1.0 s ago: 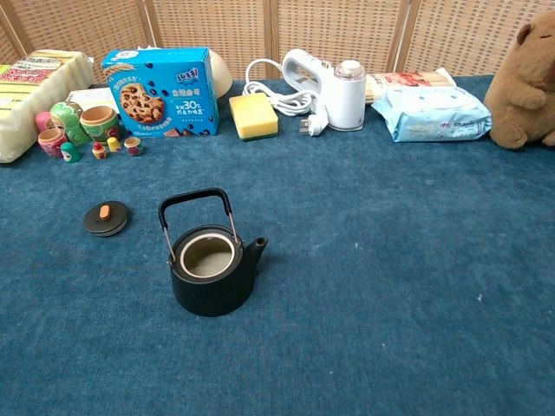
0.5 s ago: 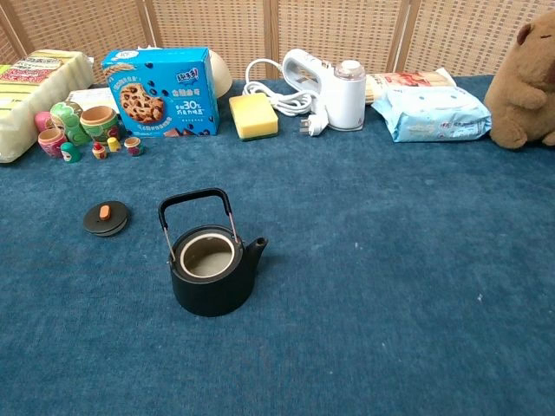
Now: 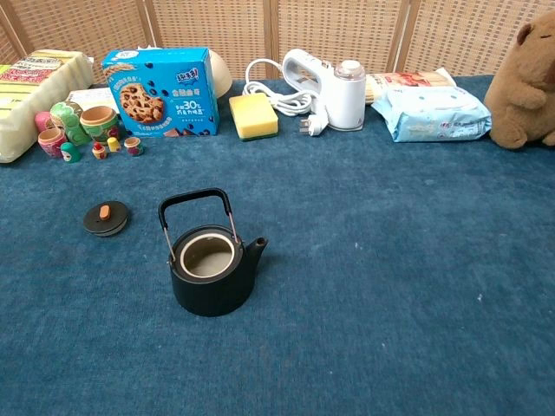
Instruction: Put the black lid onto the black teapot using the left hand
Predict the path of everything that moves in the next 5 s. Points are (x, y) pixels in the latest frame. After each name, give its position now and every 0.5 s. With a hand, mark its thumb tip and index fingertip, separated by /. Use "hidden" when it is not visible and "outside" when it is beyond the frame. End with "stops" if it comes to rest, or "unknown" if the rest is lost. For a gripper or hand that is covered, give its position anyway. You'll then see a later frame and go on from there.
black lid with orange knob: (106, 218) (106, 218) (106, 218) (106, 218) (106, 218) (106, 218) (105, 215) (99, 201) (81, 168) (110, 167) (159, 210)
silver five-fingered robot hand: outside (30, 203)/(75, 148) (63, 225)/(110, 177) (71, 230)/(116, 183) (81, 232)/(124, 187) (86, 234)/(128, 193) (85, 231)/(124, 198) (79, 218)/(120, 185) (59, 185)/(105, 153) (82, 185)/(142, 151) (127, 223)/(192, 196)

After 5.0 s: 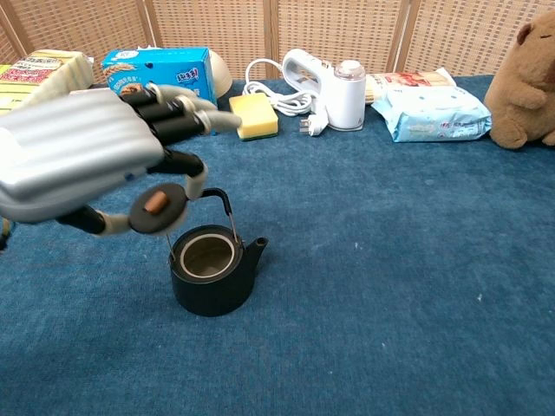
black lid with orange knob: (159, 210) (186, 235) (193, 238) (203, 247) (206, 251) stops
silver five-fingered robot hand: (127, 223)/(192, 196) (157, 246)/(218, 224) (165, 248)/(226, 227) (169, 251)/(233, 227) (173, 242)/(239, 212) (182, 223)/(246, 189) (197, 227)/(263, 189) (202, 234)/(268, 195) (189, 194)/(255, 141) (164, 150)/(230, 80) outside

